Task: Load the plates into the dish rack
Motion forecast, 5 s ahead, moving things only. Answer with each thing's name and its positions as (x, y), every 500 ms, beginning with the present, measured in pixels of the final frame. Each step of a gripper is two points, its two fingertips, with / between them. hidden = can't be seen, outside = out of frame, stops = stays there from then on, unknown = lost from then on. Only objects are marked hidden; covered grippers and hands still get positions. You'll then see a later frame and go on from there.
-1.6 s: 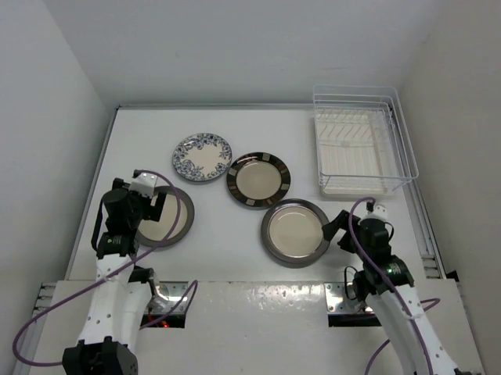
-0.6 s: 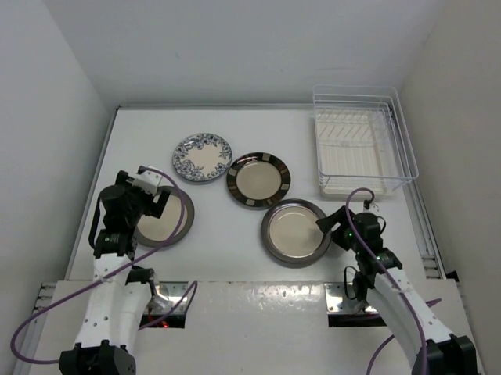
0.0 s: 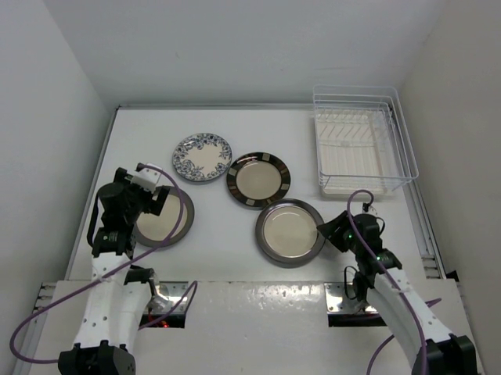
grey-rimmed cream plate: (290, 231) (290, 231) (288, 229) (283, 228) (286, 234) (290, 229) (284, 209) (289, 154) (338, 97) (370, 88) (382, 98)
robot's left gripper: (132, 180)/(160, 191) (131, 173)/(159, 185) (131, 168)/(159, 181) (131, 168)/(159, 181) (131, 168)/(159, 182) (131, 168)/(159, 181) (129, 169)/(158, 182) (130, 171)/(159, 184) (130, 177)/(159, 188) (132, 181)/(159, 191) (129, 183)/(156, 193)
robot's right gripper: (318, 227)/(325, 234) (312, 226)/(320, 234) (311, 231)/(315, 236) (310, 228)/(310, 228) (312, 236)/(312, 236) (318, 222)/(318, 222) (310, 205)/(310, 205) (306, 138)/(306, 138) (355, 82)/(356, 82) (425, 85)/(425, 85) (425, 95)/(425, 95)

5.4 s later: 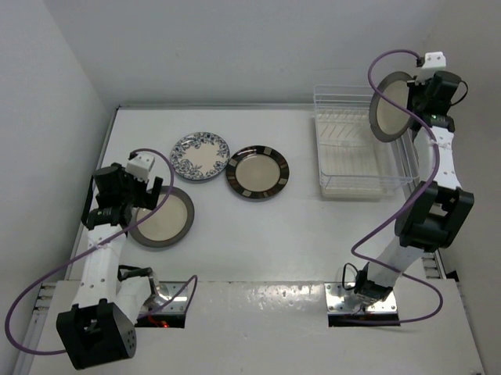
grey-rimmed cream plate: (393, 106) (392, 105) (385, 106) (377, 110) (373, 112) (369, 114) (368, 112) stops
robot's left gripper: (128, 183)/(155, 192) (128, 183)/(156, 192) (128, 183)/(156, 192) (128, 183)/(156, 192) (128, 183)/(155, 192) (128, 182)/(155, 192) (129, 182)/(156, 192) (129, 181)/(156, 191) (130, 181)/(157, 191) (131, 183)/(158, 193) (137, 167)/(159, 173)
robot's right gripper: (418, 96)/(418, 96) (415, 93)/(415, 93) (406, 96)/(406, 96) (396, 102)/(396, 102) (394, 102)/(394, 102) (384, 107)/(387, 106) (371, 111)/(399, 108) (374, 108)/(403, 106) (350, 159)/(366, 159) (379, 158)/(396, 167) (291, 156)/(311, 157)

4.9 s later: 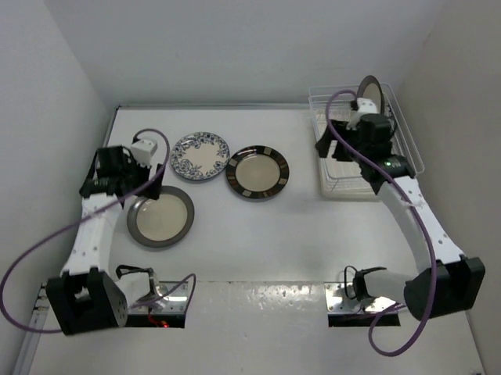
plate with dark striped rim: (258, 172) (258, 172) (258, 172) (255, 170) (253, 168) (252, 166) (265, 156) (269, 152) (272, 145) (278, 121) (301, 90)
robot's left gripper: (135, 180)/(160, 188) (135, 182)/(156, 184) (139, 183)/(160, 187) (143, 182)/(163, 186) (144, 183)/(163, 187) (144, 183)/(164, 187) (146, 182)/(165, 186) (144, 180)/(164, 184) (144, 179)/(164, 184) (137, 180)/(158, 187) (138, 183)/(158, 191)
robot's right gripper: (317, 145)/(339, 146) (265, 190)/(285, 195) (274, 184)/(285, 196) (268, 177)/(275, 189) (271, 183)/(272, 184) (270, 174)/(270, 174) (285, 162)/(286, 162) (287, 148)/(287, 148) (289, 144)/(290, 144) (290, 121)/(291, 121) (319, 72)/(319, 72)

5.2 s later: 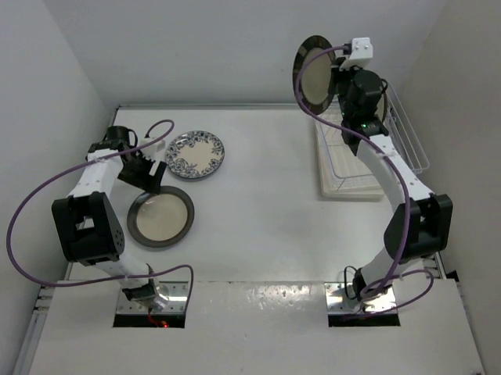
plate with dark striped rim: (315, 75) (369, 79) (377, 89) (373, 98) (365, 103) (360, 105) (356, 109) (361, 109) stops
robot's right gripper: (336, 63)/(337, 63) (399, 65)/(400, 65) (394, 72)/(394, 72) (388, 75)/(389, 75) (376, 84)/(377, 84) (372, 87)/(372, 87) (365, 91)/(366, 90) (373, 92)/(373, 92) (373, 86)/(386, 87) (367, 76)/(398, 76) (322, 88)/(355, 85)

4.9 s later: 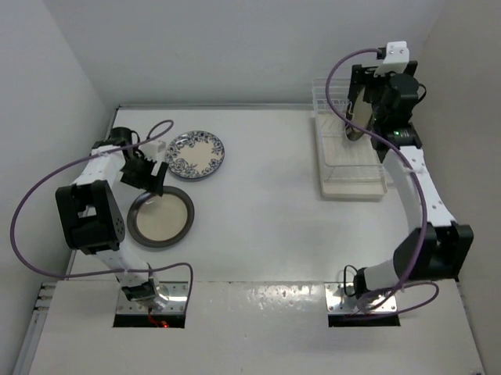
blue floral plate: (195, 155) (195, 155) (195, 155) (195, 155) (193, 151) (218, 163) (244, 194) (244, 195) (252, 185) (266, 176) (272, 149)
robot's left gripper: (141, 187)/(161, 194) (132, 194)/(146, 198) (123, 211)/(140, 215) (126, 215)/(141, 218) (127, 214)/(142, 217) (121, 201)/(136, 205) (127, 184)/(143, 191) (128, 184)/(144, 190) (128, 181)/(145, 187) stops
robot's right gripper: (355, 75)/(389, 73) (245, 140)/(268, 135) (220, 150)/(234, 155) (216, 153)/(226, 160) (219, 156)/(220, 156) (244, 167)/(244, 167) (272, 200)/(274, 202) (269, 200)/(269, 200) (277, 181)/(277, 181) (291, 174)/(291, 174) (294, 151)/(294, 151)

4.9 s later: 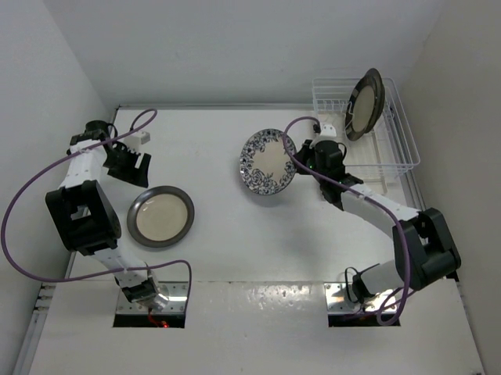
blue floral plate: (268, 162) (284, 102) (333, 69) hidden hidden hidden hidden (350, 104) stops
grey-rimmed cream plate: (160, 216) (160, 216) (160, 216) (160, 216) (160, 216) (160, 216) (160, 216) (160, 216) (160, 216) (162, 216) (174, 220)
robot's left gripper: (131, 179)/(148, 185) (131, 179)/(148, 185) (132, 179)/(148, 185) (133, 182)/(149, 188) (134, 184)/(150, 190) (134, 185)/(150, 191) (133, 185)/(149, 191) (126, 199)/(144, 204) (117, 214)/(137, 216) (130, 223)/(142, 222) (152, 222)/(152, 222)
robot's right gripper: (293, 156)/(293, 156) (313, 97)/(313, 97) (358, 66)/(358, 66) (369, 69)/(369, 69) (374, 74)/(374, 74) (369, 93)/(369, 93) (367, 103)/(367, 103) (359, 100)/(372, 102) (350, 89)/(376, 93) (345, 87)/(372, 90) (314, 112)/(343, 110)

